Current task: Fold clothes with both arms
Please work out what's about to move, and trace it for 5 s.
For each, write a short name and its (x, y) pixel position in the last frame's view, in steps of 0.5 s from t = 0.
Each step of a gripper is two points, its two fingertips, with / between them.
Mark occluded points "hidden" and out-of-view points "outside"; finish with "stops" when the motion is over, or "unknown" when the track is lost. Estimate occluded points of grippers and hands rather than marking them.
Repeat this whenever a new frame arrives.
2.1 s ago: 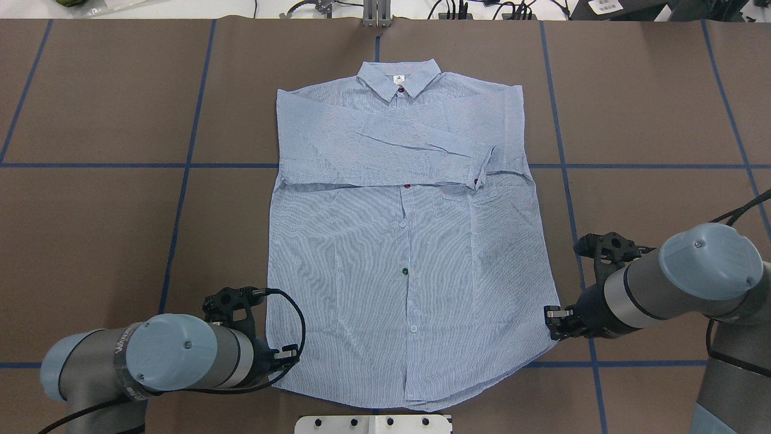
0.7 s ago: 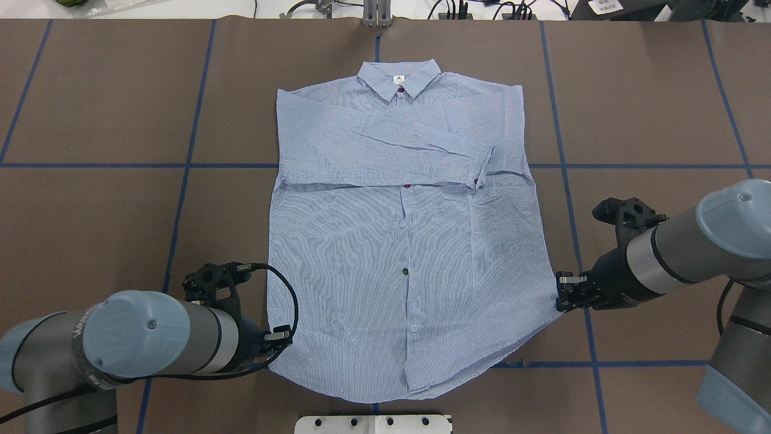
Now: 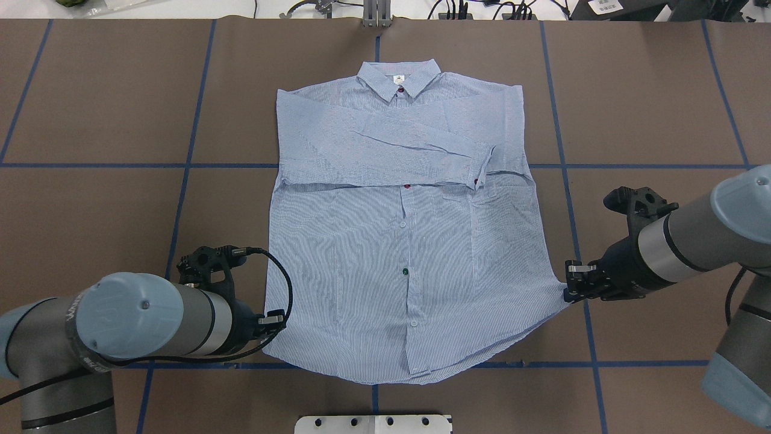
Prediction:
robot's left gripper: (269, 330)/(269, 330) (265, 329)/(266, 329) (267, 336)/(268, 336) (266, 344)/(267, 344) (265, 344)/(265, 344) (261, 345)/(261, 345) (260, 346)/(260, 346) (253, 348)/(254, 348) (255, 347)/(256, 347) (256, 345)/(256, 345) (254, 341)/(255, 341)

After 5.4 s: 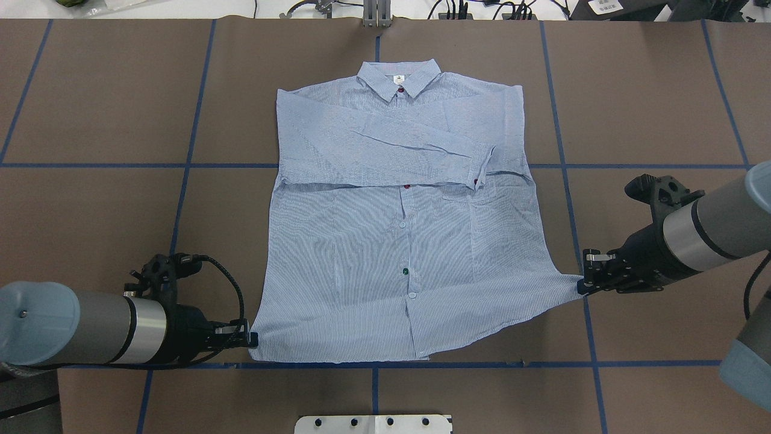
light blue striped shirt: (401, 227) (402, 240) (402, 253) (404, 274) (407, 302) (401, 300) (398, 268) (398, 232) (398, 222) (399, 215) (395, 214)
robot's left gripper: (255, 338)/(256, 338) (259, 340)/(259, 340) (256, 358)/(256, 358) (245, 390)/(245, 390) (236, 424)/(236, 424) (231, 429)/(232, 429) (239, 358)/(239, 358) (257, 269)/(258, 269) (253, 210)/(253, 210) (255, 184)/(256, 183) (246, 167)/(246, 166)
robot's right gripper: (579, 288)/(581, 289) (582, 276)/(583, 276) (594, 290)/(595, 290) (619, 331)/(620, 331) (640, 369)/(641, 369) (633, 358)/(634, 358) (604, 285)/(605, 285) (566, 207)/(567, 207) (543, 151)/(544, 151) (534, 133)/(535, 133) (525, 131)/(526, 131)

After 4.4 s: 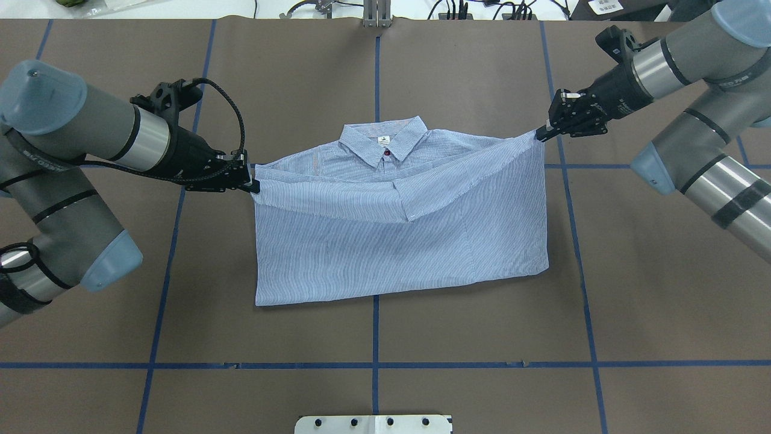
light blue striped shirt: (400, 216) (396, 214) (394, 213) (394, 213) (394, 213) (394, 213) (394, 213) (394, 213) (394, 213) (394, 213) (419, 251)
robot's left gripper: (257, 189)/(257, 188) (245, 170)/(245, 170) (253, 161)/(254, 161) (252, 159)/(254, 158) (225, 152)/(259, 141) (217, 142)/(254, 128) stops
robot's right gripper: (537, 136)/(538, 137) (527, 129)/(527, 130) (518, 133)/(519, 133) (512, 128)/(520, 131) (499, 113)/(532, 130) (508, 153)/(543, 168) (521, 224)/(557, 235) (518, 243)/(553, 252) (518, 250)/(538, 255) (530, 253)/(531, 253) (549, 303)/(549, 304)

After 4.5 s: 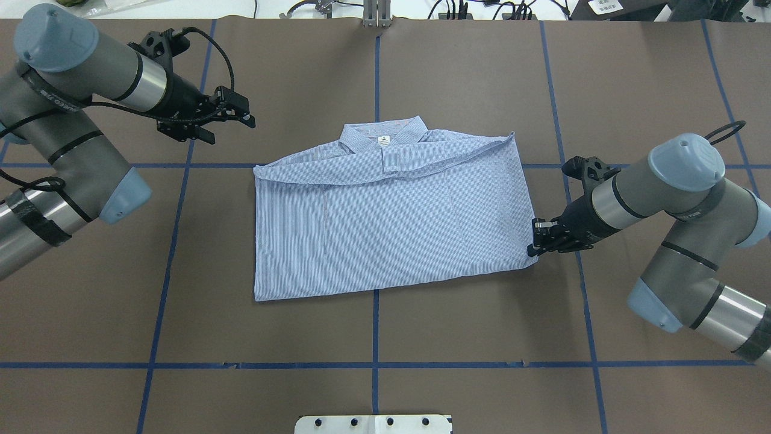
light blue striped shirt: (394, 213) (419, 252) (444, 290) (467, 323) stops
robot's left gripper: (216, 139)/(253, 125) (216, 137)/(253, 123) (216, 136)/(253, 122) (217, 136)/(254, 122) (225, 160)/(262, 146) (262, 238)/(299, 217) (291, 303)/(327, 278) (291, 325)/(326, 302) (292, 332)/(325, 311) (302, 329)/(320, 317) (313, 320)/(314, 320)
robot's right gripper: (531, 253)/(531, 253) (549, 305)/(549, 305) (563, 397)/(564, 397) outside (567, 397)/(601, 408) (565, 304)/(606, 320) (569, 256)/(607, 274) (564, 253)/(602, 271) (565, 250)/(603, 269) (567, 249)/(604, 267) (571, 245)/(609, 264)

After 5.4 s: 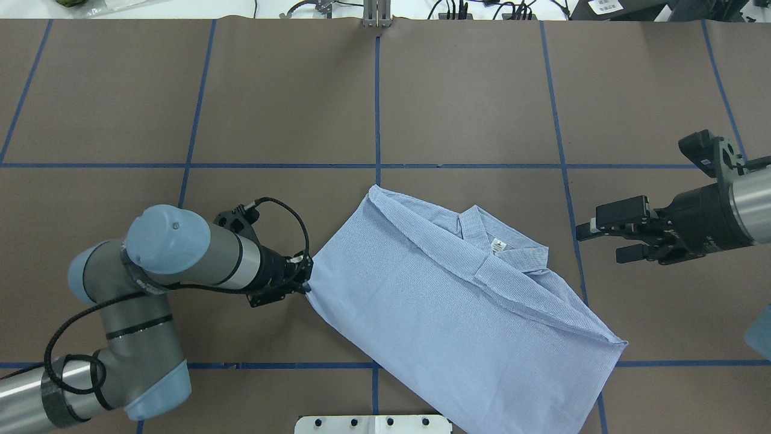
light blue striped shirt: (465, 319) (433, 283) (401, 246) (390, 229) (388, 223) stops
robot's left gripper: (306, 286)/(306, 286) (288, 192)/(288, 192) (302, 127)/(303, 127) (329, 93)/(330, 93) (325, 94)/(334, 88) (290, 111)/(324, 93) (243, 138)/(280, 123) (219, 159)/(257, 144) (215, 165)/(253, 150) (217, 167)/(254, 153) (220, 173)/(258, 159)
robot's right gripper: (577, 235)/(614, 255) (585, 221)/(621, 243) (592, 209)/(628, 232) (597, 204)/(633, 226) (596, 206)/(632, 227) (562, 196)/(604, 209) (465, 185)/(514, 187) (420, 183)/(465, 179) (402, 193)/(444, 187) (407, 203)/(448, 197) (421, 210)/(463, 203)

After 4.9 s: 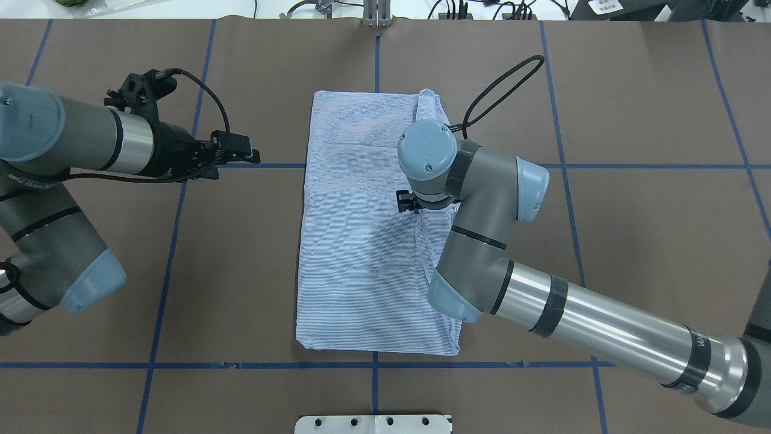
robot's left gripper: (219, 172)/(257, 158) (224, 177)/(262, 164) (241, 192)/(279, 177) (246, 192)/(284, 177) (263, 220)/(301, 203) (288, 285)/(329, 268) (288, 321)/(329, 306) (292, 325)/(324, 314) (294, 331)/(321, 321) (301, 331)/(319, 325) (310, 330)/(315, 328)
robot's right gripper: (418, 209)/(460, 202) (432, 210)/(474, 202) (471, 203)/(514, 192) (487, 203)/(531, 191) (487, 214)/(534, 205) (479, 241)/(530, 237) (465, 264)/(516, 263) (463, 268)/(515, 267) stops

